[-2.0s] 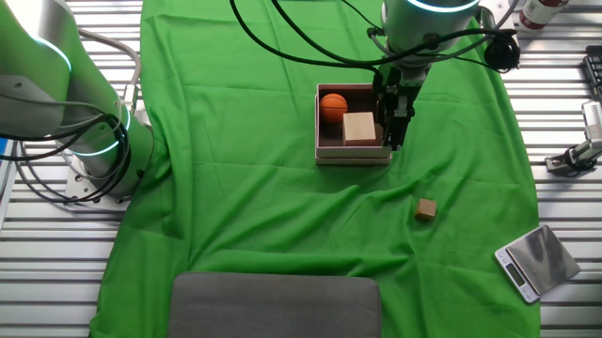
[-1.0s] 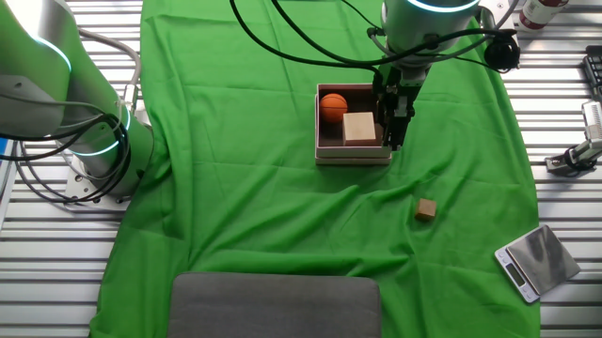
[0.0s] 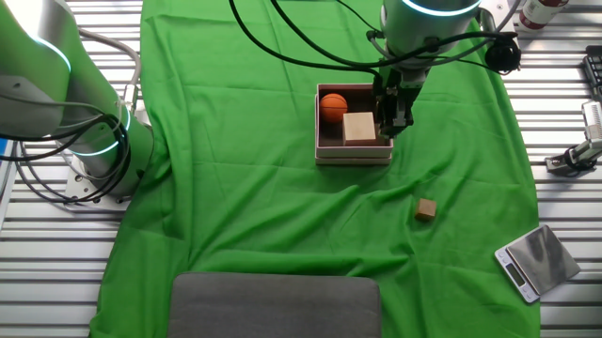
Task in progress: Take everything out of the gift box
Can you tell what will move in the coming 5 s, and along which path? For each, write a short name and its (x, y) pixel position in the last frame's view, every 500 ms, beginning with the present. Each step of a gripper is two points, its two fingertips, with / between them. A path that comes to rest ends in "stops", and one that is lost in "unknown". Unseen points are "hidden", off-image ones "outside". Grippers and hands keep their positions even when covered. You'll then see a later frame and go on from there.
gripper: (383, 108)/(385, 134) (384, 121)/(384, 123) (384, 122)/(384, 122) (384, 122)/(384, 122) (384, 122)/(384, 122) (384, 122)/(384, 122) (384, 122)/(384, 122) (384, 122)/(384, 122) (384, 123)/(384, 123) (386, 128)/(386, 128) (415, 154)/(415, 154)

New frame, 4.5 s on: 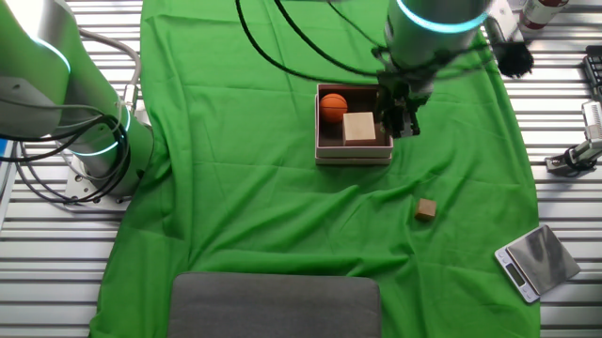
gripper: (387, 129)/(387, 129) (417, 156)/(417, 156) (433, 171)/(433, 171) (435, 174)/(435, 174) (444, 180)/(444, 180) (443, 181)/(443, 181) (433, 178)/(433, 178) (417, 163)/(417, 163) (395, 142)/(395, 142) (381, 127)/(381, 127) (377, 128)/(377, 128)

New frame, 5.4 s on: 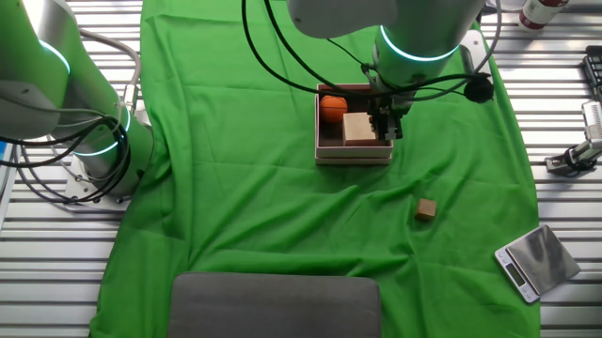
gripper: (377, 128)/(377, 128) (376, 128)/(376, 128) (376, 128)/(376, 128) (377, 129)/(377, 129) (374, 128)/(374, 128) (370, 121)/(371, 127) (361, 113)/(365, 133) (357, 104)/(363, 140) (353, 108)/(359, 143) (354, 116)/(360, 150) (354, 121)/(358, 146)

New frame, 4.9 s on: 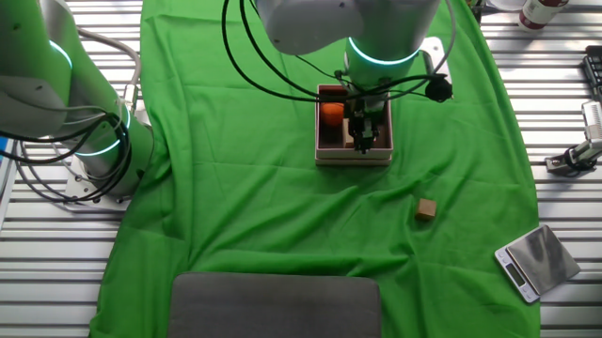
large wooden cube: (359, 132) (359, 129) (362, 124) (368, 123) (379, 135) (389, 146) (393, 149) (393, 148) (397, 166) (402, 185) (407, 203)
gripper: (354, 120)/(358, 146) (354, 116)/(359, 141) (357, 109)/(363, 135) (364, 107)/(373, 135) (375, 117)/(386, 147) (387, 135)/(401, 163) (386, 135)/(399, 164) (388, 134)/(398, 164) (391, 145)/(400, 175) (397, 174)/(407, 203) (400, 190)/(410, 220)

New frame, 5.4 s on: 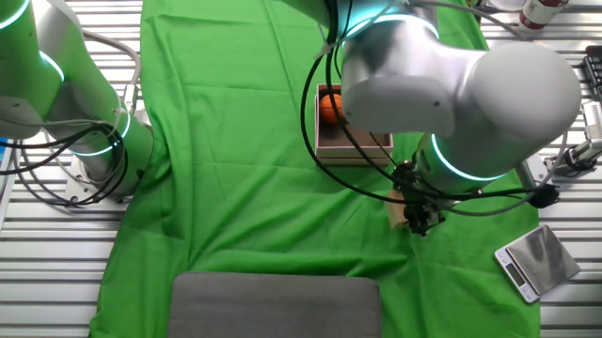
gripper: (399, 193)/(410, 222) (397, 196)/(407, 225) (396, 197)/(406, 226) (396, 197)/(407, 226) (396, 197)/(408, 225) (395, 191)/(411, 228) (394, 180)/(413, 219) (396, 159)/(415, 198) (394, 134)/(411, 172) (392, 130)/(404, 156) (394, 136)/(397, 143)

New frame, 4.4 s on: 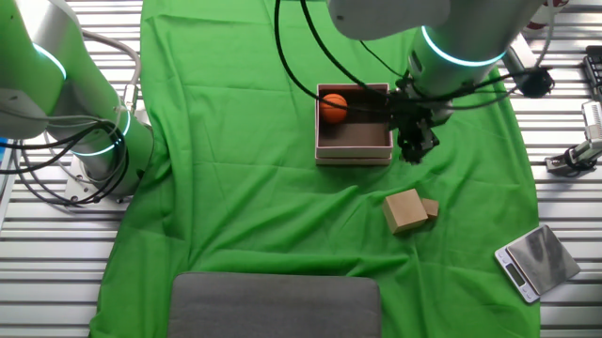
gripper: (392, 129)/(404, 157) (394, 136)/(397, 143) (395, 140)/(395, 140) (396, 140)/(396, 140) (395, 139)/(395, 139) (383, 121)/(383, 121) (358, 112)/(358, 112) (345, 104)/(348, 109) (342, 95)/(350, 111) (338, 93)/(345, 109) (337, 92)/(344, 108)

